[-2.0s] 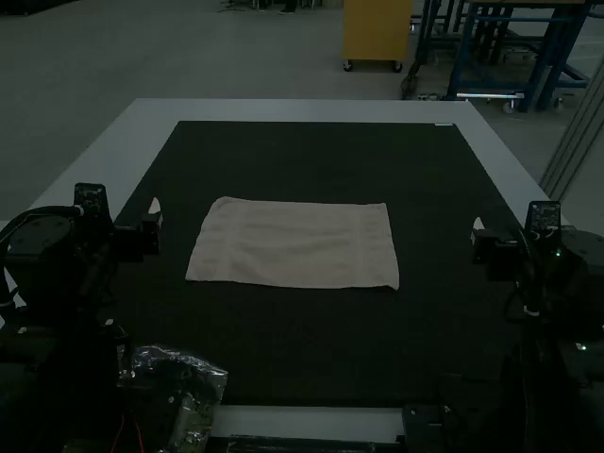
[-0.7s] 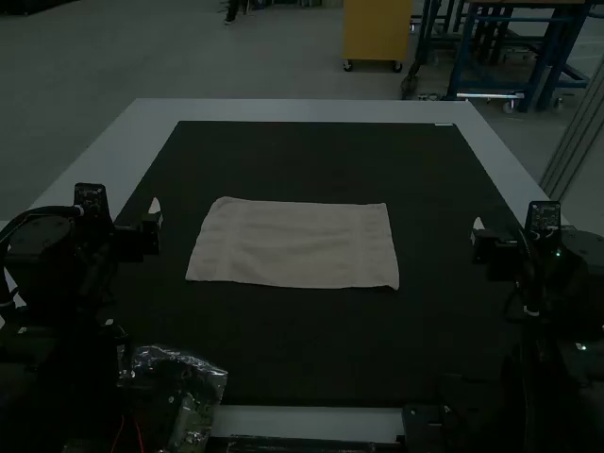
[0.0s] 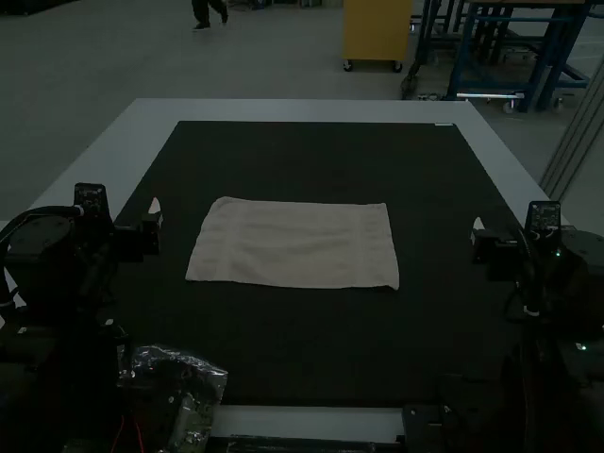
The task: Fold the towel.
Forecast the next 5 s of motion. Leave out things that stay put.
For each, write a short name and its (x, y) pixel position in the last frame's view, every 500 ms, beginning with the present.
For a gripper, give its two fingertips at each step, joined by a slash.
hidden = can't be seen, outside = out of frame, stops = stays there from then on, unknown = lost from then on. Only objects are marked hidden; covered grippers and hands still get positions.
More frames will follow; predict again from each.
robot's left gripper: (96, 204)/(153, 205) (96, 204)/(153, 205) (96, 204)/(153, 205) (96, 204)/(153, 205) (96, 204)/(153, 205) (72, 171)/(136, 176) (64, 136)/(132, 144) (103, 120)/(156, 117) (146, 197)/(190, 200) (162, 226)/(199, 226) (171, 216)/(205, 216)
robot's right gripper: (484, 225)/(540, 224) (484, 225)/(540, 224) (484, 225)/(540, 224) (484, 226)/(540, 224) (484, 225)/(540, 224) (500, 190)/(564, 184) (515, 171)/(587, 160) (519, 108)/(584, 107) (465, 199)/(509, 203) (427, 204)/(466, 208) (395, 222)/(431, 223)

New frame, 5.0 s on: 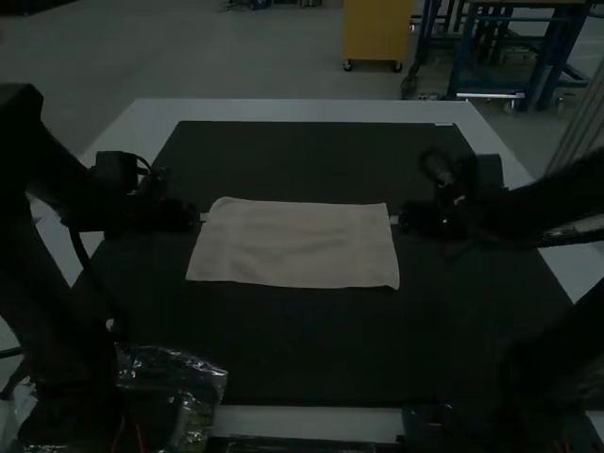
beige towel: (295, 244) (295, 244) (295, 244) (295, 244) (295, 244) (296, 242) (297, 237) (299, 239) (298, 246) (298, 254) (298, 260)
robot's left gripper: (171, 216)/(205, 216) (182, 215)/(214, 215) (194, 210)/(225, 211) (195, 208)/(226, 209) (195, 211)/(225, 211) (210, 211)/(210, 211) (204, 199)/(204, 199) (199, 206)/(199, 206) (193, 216)/(193, 216) (188, 224)/(188, 224) (172, 249)/(196, 253)
robot's right gripper: (395, 222)/(431, 223) (388, 225)/(423, 225) (382, 227)/(415, 227) (377, 219)/(408, 219) (368, 217)/(399, 217) (380, 218)/(380, 218) (386, 205)/(386, 205) (390, 204)/(390, 204) (395, 217)/(396, 217) (399, 246)/(399, 246) (400, 257)/(412, 256)

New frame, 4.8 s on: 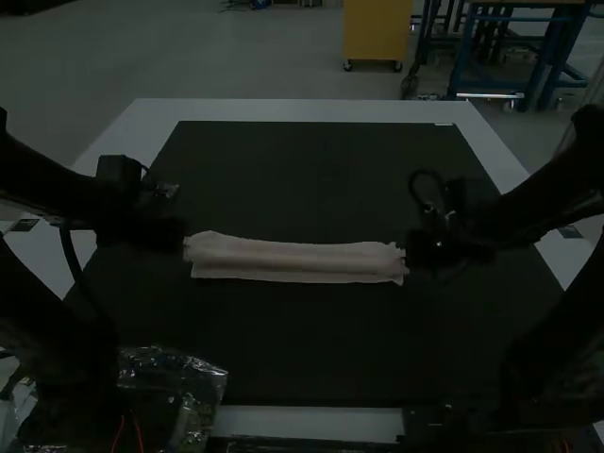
beige towel: (297, 260) (298, 261) (298, 261) (298, 261) (303, 257) (305, 250) (287, 254) (271, 255) (260, 255) (256, 257) (256, 258)
robot's left gripper: (187, 240)/(187, 240) (165, 239)/(201, 245) (159, 231)/(196, 232) (159, 226)/(196, 226) (159, 224)/(196, 224) (156, 217)/(194, 218) (156, 222)/(193, 223) (152, 219)/(191, 220) (152, 224)/(191, 225) (147, 217)/(187, 218) (133, 215)/(174, 213)
robot's right gripper: (400, 257)/(400, 257) (391, 259)/(425, 257) (385, 249)/(418, 246) (380, 256)/(411, 253) (396, 250)/(396, 250) (366, 221)/(366, 221) (310, 236)/(310, 236) (272, 242)/(272, 242) (250, 240)/(250, 240) (204, 238)/(230, 235) (225, 235)/(225, 235)

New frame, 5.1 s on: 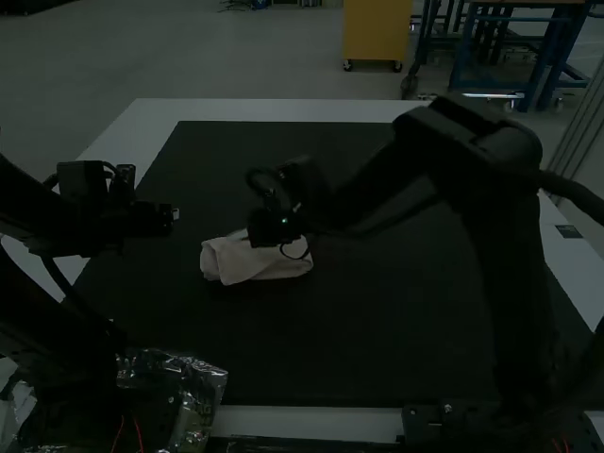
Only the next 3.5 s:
robot's left gripper: (133, 215)/(174, 213) (133, 215)/(174, 212) (133, 214)/(174, 212) (135, 155)/(177, 152) (126, 65)/(175, 62) outside outside/(78, 68) (81, 151)/(142, 155)
robot's right gripper: (232, 238)/(232, 238) (232, 241)/(232, 241) (236, 260)/(236, 260) (262, 136)/(275, 139) outside outside outside (526, 138)/(598, 142)

